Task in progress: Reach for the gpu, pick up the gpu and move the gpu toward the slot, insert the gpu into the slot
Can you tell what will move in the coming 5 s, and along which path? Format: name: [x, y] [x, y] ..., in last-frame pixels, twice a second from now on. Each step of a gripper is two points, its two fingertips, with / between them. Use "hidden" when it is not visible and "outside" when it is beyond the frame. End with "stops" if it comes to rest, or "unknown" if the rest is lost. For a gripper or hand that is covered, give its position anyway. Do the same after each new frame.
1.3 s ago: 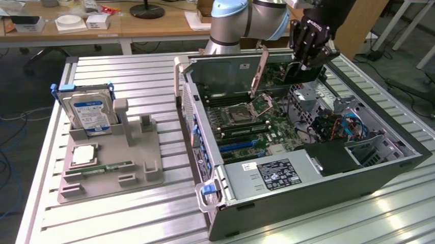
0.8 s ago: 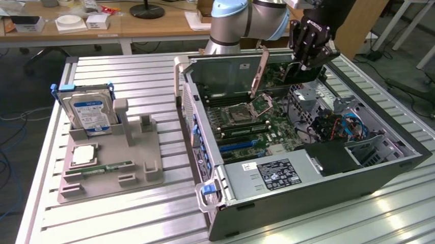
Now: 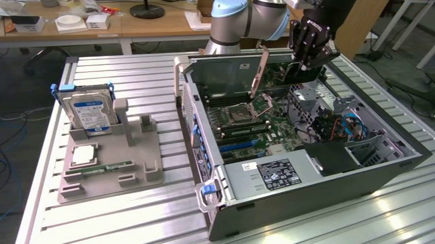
graphics card with metal bracket: [287, 73] [287, 73] [287, 73] [287, 73] [287, 73] [286, 73] [285, 73] [281, 75] [277, 78] [272, 81] [268, 83]
gripper: [293, 73]/[297, 78] [293, 74]/[297, 79] [293, 74]/[297, 79] [293, 74]/[297, 79] [293, 74]/[296, 79] [293, 74]/[296, 79] [292, 74]/[296, 79] [286, 76]/[289, 80] [282, 78]/[285, 83] [276, 81]/[279, 86] [274, 84]/[277, 89]

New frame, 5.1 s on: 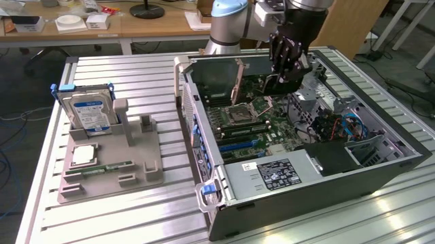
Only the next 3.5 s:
graphics card with metal bracket: [267, 84] [265, 86] [264, 89] [262, 91] [260, 93] [257, 96] [254, 99] [251, 102]
gripper: [273, 85]/[277, 90] [273, 87]/[276, 92] [268, 89]/[271, 94] [269, 91]/[272, 96] [267, 94]/[270, 99] [265, 97]/[268, 102] [263, 100]/[266, 105] [257, 103]/[260, 108]

